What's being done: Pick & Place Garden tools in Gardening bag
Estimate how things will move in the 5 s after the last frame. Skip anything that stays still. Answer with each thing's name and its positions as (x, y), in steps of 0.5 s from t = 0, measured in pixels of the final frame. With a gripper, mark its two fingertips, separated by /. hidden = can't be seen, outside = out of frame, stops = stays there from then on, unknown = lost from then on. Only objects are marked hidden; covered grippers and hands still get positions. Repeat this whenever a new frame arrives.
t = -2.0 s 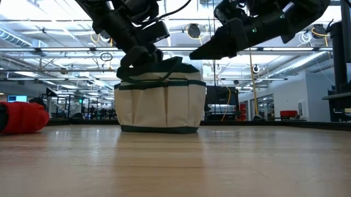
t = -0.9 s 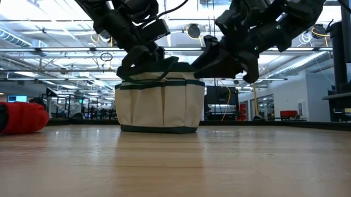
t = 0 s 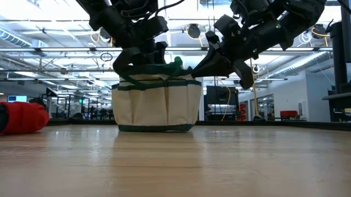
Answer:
beige and green gardening bag: (156, 99) (159, 98) (166, 96) (166, 96) (165, 95) (164, 94) (163, 91) (163, 91) (165, 94) (167, 95) (170, 96)
robot's left gripper: (171, 81)/(166, 84) (170, 82)/(166, 86) (178, 73)/(174, 79) (171, 74)/(166, 82) (170, 42)/(166, 46) (180, 64)/(179, 64) (171, 77)/(170, 77) (170, 88)/(170, 88) (166, 71)/(165, 71) (155, 76)/(155, 76) (151, 66)/(151, 67)
robot's right gripper: (196, 73)/(196, 72) (197, 67)/(197, 67) (197, 66)/(197, 66) (197, 67)/(197, 67) (197, 67)/(197, 67) (197, 67)/(197, 67) (196, 65)/(196, 65) (196, 63)/(195, 63) (197, 66)/(197, 66) stops

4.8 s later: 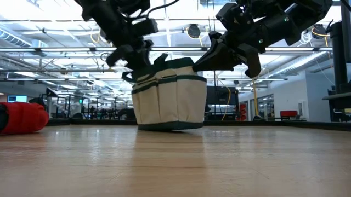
red and black gloves: (15, 118) (15, 118) (15, 118) (11, 118) (10, 120) (17, 120) (51, 104) (93, 72) (130, 40) (158, 27) (168, 54)
robot's left gripper: (154, 80)/(154, 80) (132, 57)/(132, 57) (83, 77)/(82, 77) (34, 94)/(37, 94) (10, 116)/(11, 116) (27, 118)/(27, 118) (67, 101)/(67, 101) (113, 43)/(113, 43) (135, 21)/(135, 22) (157, 3)/(157, 3) (171, 37)/(171, 38)

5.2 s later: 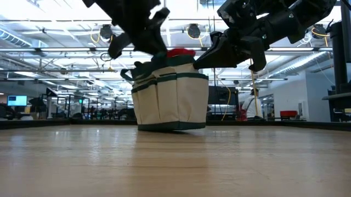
beige and green gardening bag: (170, 94) (169, 96) (168, 94) (167, 92) (163, 92) (164, 97) (175, 98) (178, 98) (181, 98) (182, 99) (190, 99)
robot's left gripper: (169, 57)/(168, 58) (165, 83)/(164, 83) (165, 87)/(164, 88) (178, 74)/(170, 79) (174, 44)/(167, 49) (156, 63)/(153, 65) (161, 81)/(160, 81) (169, 79)/(168, 79) (164, 45)/(163, 45) (160, 61)/(160, 61) (170, 91)/(169, 91)
robot's right gripper: (198, 64)/(198, 64) (198, 65)/(198, 65) (195, 60)/(195, 60) (195, 60)/(195, 59) (196, 62)/(196, 62) (198, 66)/(197, 64) (194, 57)/(194, 56) (194, 59)/(193, 57) (199, 55)/(200, 54) (201, 76)/(201, 76) (201, 80)/(201, 80)

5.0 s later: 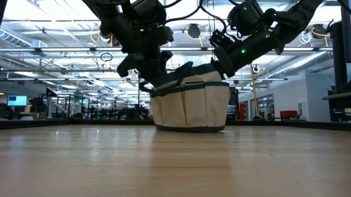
robot's left gripper: (170, 91)/(169, 91) (166, 56)/(166, 56) (154, 52)/(153, 52) (146, 24)/(146, 24) (124, 5)/(124, 5) (98, 3)/(98, 3) (82, 17)/(82, 16) (77, 20)/(77, 20) (82, 30)/(82, 30) (84, 29)/(84, 29) (90, 37)/(90, 37)
robot's right gripper: (201, 80)/(201, 80) (199, 79)/(199, 79) (199, 64)/(199, 64) (204, 39)/(204, 39) (209, 27)/(209, 27) (216, 22)/(216, 22) (222, 19)/(222, 19) (235, 22)/(235, 22) (257, 25)/(257, 25) (264, 34)/(264, 34) (267, 37)/(267, 37)

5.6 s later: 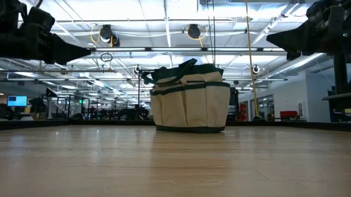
robot's right gripper: (268, 41)/(268, 41) (269, 53)/(269, 53) (272, 62)/(272, 62) stops

